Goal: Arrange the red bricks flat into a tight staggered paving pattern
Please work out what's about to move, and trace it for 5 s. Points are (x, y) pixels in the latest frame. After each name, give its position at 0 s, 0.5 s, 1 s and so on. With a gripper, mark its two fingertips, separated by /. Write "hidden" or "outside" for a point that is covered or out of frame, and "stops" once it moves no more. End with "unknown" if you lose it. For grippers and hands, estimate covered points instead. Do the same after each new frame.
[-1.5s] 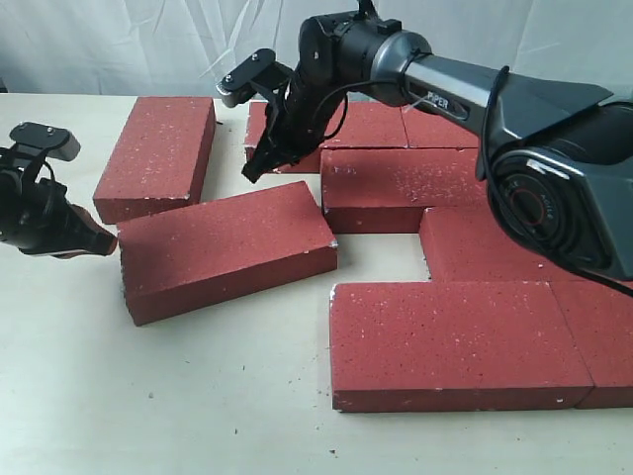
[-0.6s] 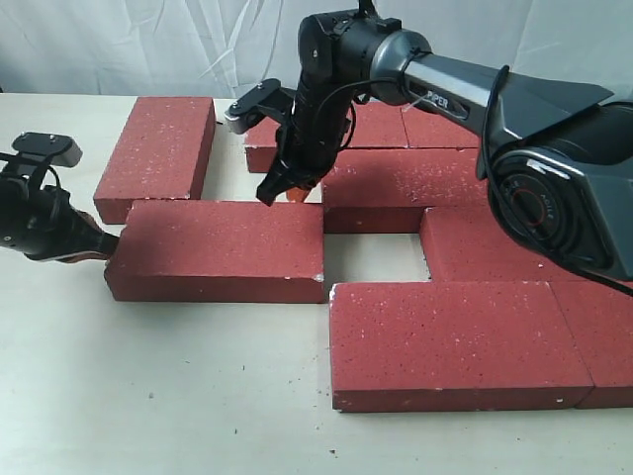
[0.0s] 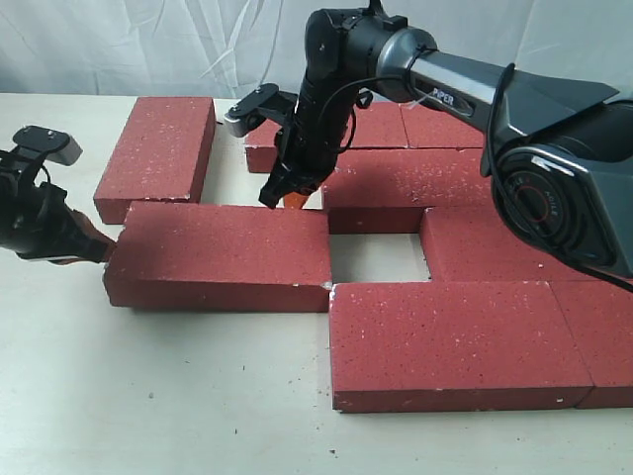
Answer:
robot's left gripper: (115, 254)/(115, 254) (107, 260)/(107, 260) (104, 248)/(105, 248) (113, 268)/(113, 268) (122, 266)/(122, 266) (121, 265)/(122, 266) (121, 265)/(122, 265) (123, 262)/(124, 262) (120, 265)/(121, 265) (113, 257)/(113, 257) (132, 257)/(133, 257)
robot's right gripper: (286, 211)/(286, 211) (287, 211)/(287, 211) (278, 170)/(278, 170) (276, 183)/(276, 183) (350, 225)/(350, 225) (291, 307)/(291, 307) (302, 306)/(302, 306) (311, 249)/(311, 249) (300, 313)/(300, 313) (298, 314)/(298, 314) (345, 221)/(345, 221)

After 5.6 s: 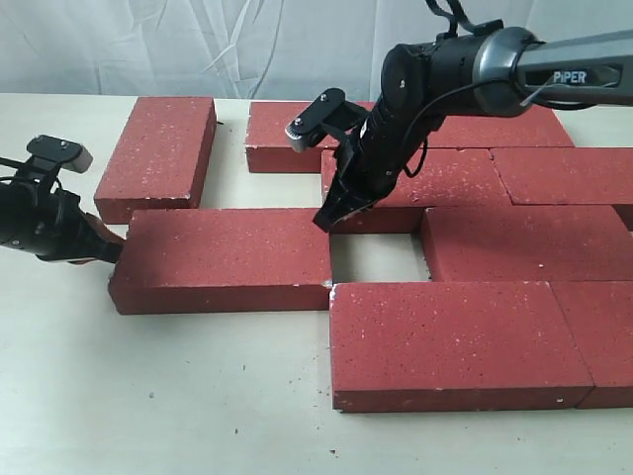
red brick: (223, 260) (223, 260) (231, 261) (239, 261) (250, 261) (276, 259) (312, 258) (332, 257) stops
robot's left gripper: (124, 251)/(124, 251) (124, 251)/(125, 251) (126, 253)/(127, 253) (136, 257)/(137, 257) (148, 251)/(149, 251) (167, 249)/(168, 250) (216, 253)/(217, 253) (234, 252)/(235, 252) (227, 253)/(228, 254) (212, 234)/(213, 234) (96, 104)/(97, 104)
robot's right gripper: (342, 213)/(342, 213) (343, 222)/(343, 222) (350, 247)/(350, 247) (360, 240)/(360, 240) (381, 219)/(381, 219) (397, 167)/(397, 167) (429, 176)/(429, 176) (427, 172)/(427, 172) (427, 172)/(427, 172) (426, 172)/(426, 172) (398, 143)/(398, 143)

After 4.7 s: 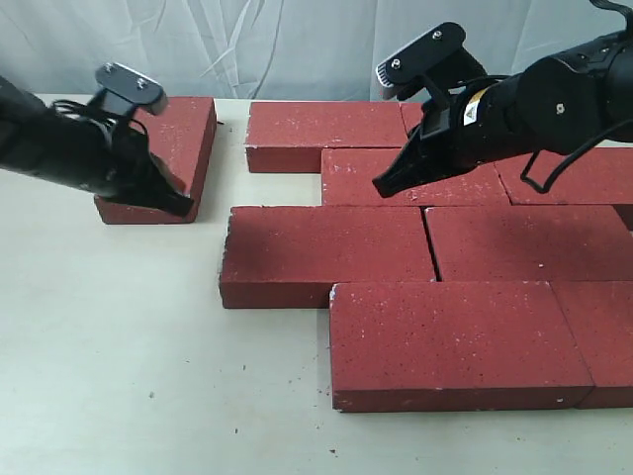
red brick: (159, 158) (159, 158) (159, 158) (159, 158) (159, 158) (174, 164) (190, 170) (194, 171) (189, 173) (168, 180) (155, 183)
robot's left gripper: (183, 191)/(183, 192) (109, 65)/(110, 65) (149, 30)/(149, 30) (162, 57)/(162, 58) (181, 79)/(182, 79) (180, 93)/(180, 93) (157, 99)/(157, 99) (127, 76)/(127, 76) (144, 105)/(144, 106) (105, 113)/(105, 113) (102, 78)/(102, 78)
robot's right gripper: (409, 157)/(409, 157) (403, 168)/(403, 168) (397, 174)/(397, 174) (396, 171)/(396, 171) (395, 171)/(395, 171) (395, 170)/(395, 170) (394, 169)/(394, 169) (276, 162)/(276, 162) (264, 181)/(264, 181) (211, 179)/(211, 179) (170, 189)/(170, 189)

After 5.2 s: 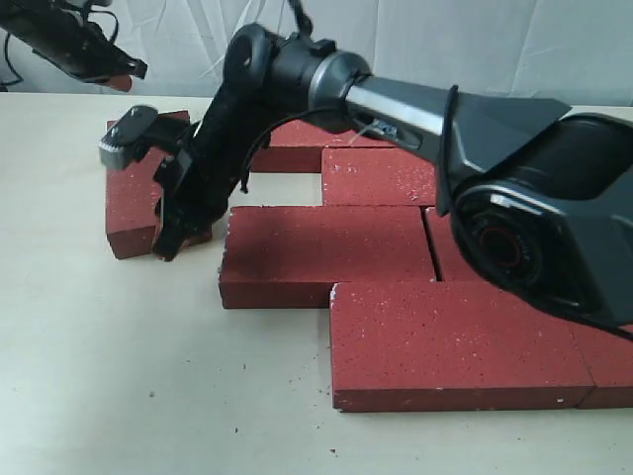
red brick: (155, 183) (155, 183) (154, 182) (150, 175) (153, 173) (155, 170) (156, 169) (156, 169) (155, 171) (149, 174) (141, 174)
robot's left gripper: (128, 87)/(129, 87) (134, 103)/(134, 103) (134, 117)/(135, 117) (97, 129)/(98, 129) (73, 138)/(74, 139) (61, 136)/(61, 136) (31, 109)/(31, 110) (69, 143)/(69, 143) (73, 150)/(74, 150) (66, 163)/(66, 163) (52, 166)/(52, 166)
robot's right gripper: (157, 252)/(157, 252) (164, 257)/(164, 257) (175, 241)/(175, 241) (201, 218)/(201, 218) (232, 175)/(232, 175) (258, 181)/(258, 181) (293, 148)/(293, 148) (277, 173)/(277, 173) (243, 180)/(243, 180) (239, 175)/(239, 175) (235, 170)/(235, 170)

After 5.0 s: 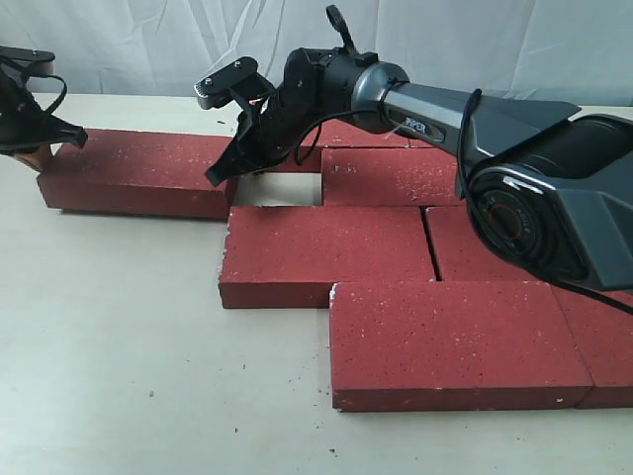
red brick: (141, 174) (148, 175) (148, 175) (148, 175) (147, 175) (147, 175) (147, 176) (148, 181) (149, 188) stops
robot's left gripper: (52, 166)/(52, 166) (59, 175)/(60, 175) (62, 178)/(63, 178) (56, 168)/(56, 168) (30, 158)/(30, 158) (128, 83)/(129, 83) (180, 119)/(180, 119) (182, 135)/(182, 135) (180, 145)/(180, 145) (213, 125)/(214, 125) (227, 142)/(228, 143)
robot's right gripper: (235, 170)/(235, 170) (240, 165)/(240, 165) (249, 181)/(249, 181) (252, 155)/(252, 155) (254, 135)/(254, 135) (275, 147)/(275, 147) (252, 149)/(252, 149) (252, 150)/(252, 150) (252, 149)/(252, 149) (260, 145)/(260, 145) (269, 142)/(269, 142)

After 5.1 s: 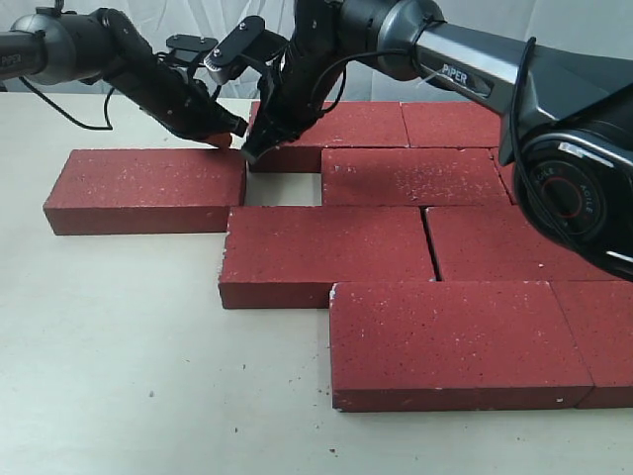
red brick: (147, 191) (147, 191) (147, 191) (147, 191) (147, 191) (160, 191) (196, 190) (231, 189) stops
robot's left gripper: (227, 143)/(228, 143) (228, 144)/(229, 144) (168, 78)/(168, 78) (16, 135)/(17, 135) (33, 185)/(34, 185) (56, 187)/(57, 187) (92, 187)/(92, 187) (140, 183)/(141, 183) (143, 188)/(143, 188) (138, 187)/(139, 187) (126, 173)/(126, 173)
robot's right gripper: (271, 141)/(271, 141) (271, 141)/(271, 141) (274, 142)/(274, 142) (311, 133)/(311, 133) (359, 186)/(359, 186) (356, 176)/(356, 176) stops

